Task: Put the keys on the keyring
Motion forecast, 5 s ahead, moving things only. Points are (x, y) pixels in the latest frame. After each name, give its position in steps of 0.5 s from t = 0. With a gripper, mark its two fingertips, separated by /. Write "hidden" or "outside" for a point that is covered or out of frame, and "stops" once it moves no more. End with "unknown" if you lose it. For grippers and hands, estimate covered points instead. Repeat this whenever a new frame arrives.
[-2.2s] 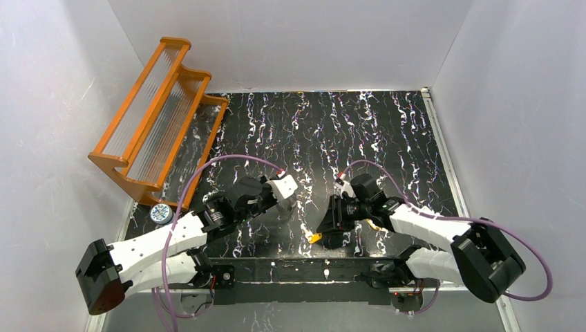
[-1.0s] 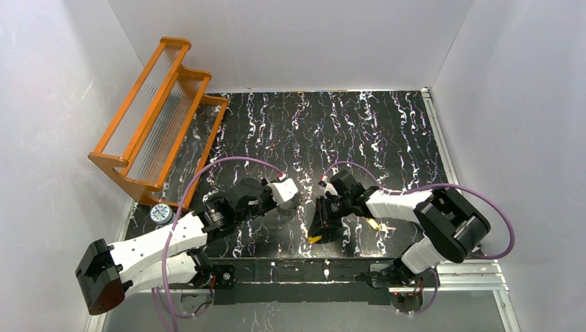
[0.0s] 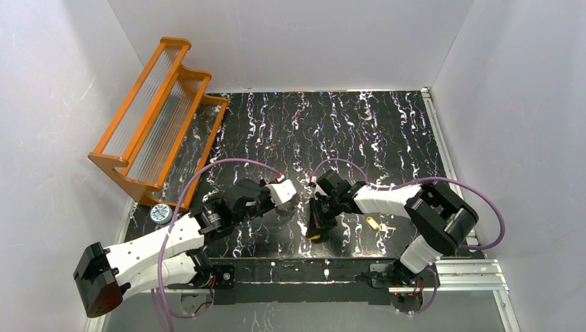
key with yellow tag: (314, 237) (314, 216) (316, 198) (319, 196) (313, 207) (309, 212) (305, 213) (300, 215) (301, 212) stops
robot's left gripper: (275, 190)/(275, 191) (273, 192)/(273, 194) (284, 195)/(284, 197) (275, 189)/(275, 190) (292, 200)/(293, 202) (298, 205)/(298, 206) stops
robot's right gripper: (308, 235)/(308, 235) (311, 202)/(311, 202) (317, 191)/(317, 191) (318, 192)/(318, 192) (313, 204)/(313, 204) (310, 210)/(310, 210) (306, 210)/(306, 210) (299, 208)/(299, 208) (304, 206)/(304, 206) stops

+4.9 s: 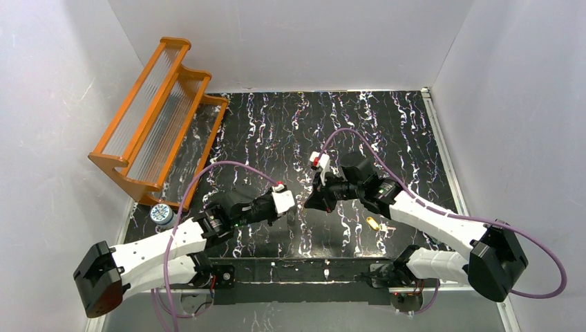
robot's left gripper: (297, 203)/(297, 205) (296, 203)/(296, 205) (294, 206)/(294, 208) (295, 210)/(296, 211) (297, 211)/(297, 213) (297, 211)/(298, 213) (292, 203)/(296, 218) (295, 206)/(297, 215) (300, 204)/(302, 211) stops
robot's right gripper: (304, 204)/(304, 204) (304, 204)/(306, 200) (309, 204)/(311, 196) (307, 221)/(307, 211) (302, 219)/(302, 206) (298, 212)/(298, 212) (297, 205)/(297, 205) (303, 205)/(303, 205) (304, 209)/(304, 209) stops

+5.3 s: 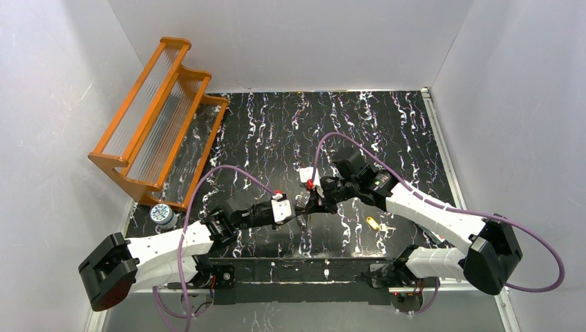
robot's left gripper: (304, 209)/(305, 212) (304, 207)/(304, 209) (298, 206)/(299, 208) (298, 204)/(298, 206) (298, 204)/(299, 206) (298, 204)/(299, 206) (298, 205)/(299, 207) (299, 206)/(299, 208) (299, 206)/(299, 208) (293, 199)/(298, 210) (292, 195)/(296, 204)
robot's right gripper: (304, 211)/(304, 211) (306, 214)/(305, 206) (310, 210)/(311, 196) (304, 211)/(304, 196) (302, 205)/(302, 201) (303, 203)/(303, 203) (303, 207)/(304, 198) (302, 209)/(301, 198) (299, 206)/(299, 206) (300, 203)/(300, 203) (303, 200)/(303, 200)

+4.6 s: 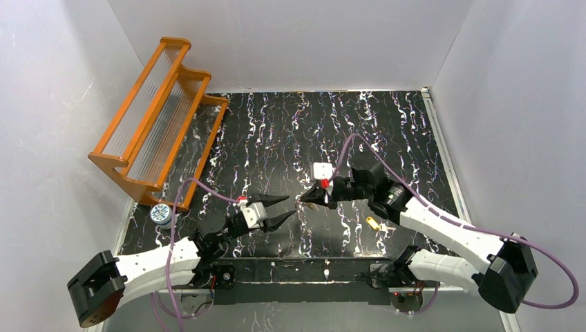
key with yellow tag: (310, 205) (310, 207) (310, 209) (308, 211) (302, 210) stops
flat metal keyring plate: (303, 211) (304, 214) (303, 216) (303, 217) (298, 218) (296, 216) (299, 215) (299, 215) (299, 219) stops
robot's left gripper: (290, 196)/(296, 209) (294, 198)/(298, 206) (301, 205)/(303, 210) (302, 205)/(303, 207) (295, 202)/(296, 204) (291, 201)/(292, 202) (292, 202)/(293, 204) (293, 202)/(293, 204) (293, 203)/(294, 205) stops

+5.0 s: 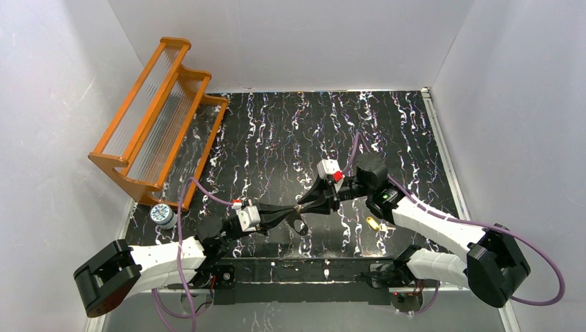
robot's left gripper: (295, 206)/(296, 208) (294, 203)/(297, 211) (296, 193)/(302, 204) (301, 202)/(302, 205) (300, 202)/(301, 206) stops

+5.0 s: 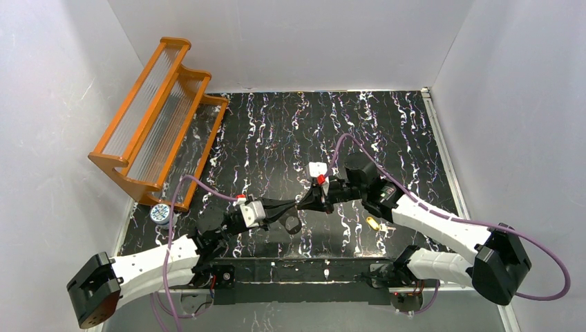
key with yellow tag: (298, 208) (299, 211) (300, 210) (301, 209) (299, 209) (294, 220) stops
flat metal keyring plate: (291, 222) (290, 219) (294, 217) (297, 216) (307, 216) stops
robot's left gripper: (296, 200)/(297, 202) (296, 200)/(297, 202) (296, 200)/(297, 202) (291, 192)/(297, 205) (287, 192)/(294, 206) (272, 184)/(290, 206) (267, 189)/(292, 202) (268, 192)/(293, 200) (259, 192)/(284, 193) (254, 196)/(276, 194) (256, 197)/(276, 195)
robot's right gripper: (296, 207)/(296, 207) (301, 207)/(300, 194) (297, 203)/(297, 203) (299, 201)/(299, 201) (292, 201)/(292, 201) (291, 196)/(301, 175) (323, 191)/(341, 186) (323, 196)/(333, 197) (303, 201)/(310, 200) stops

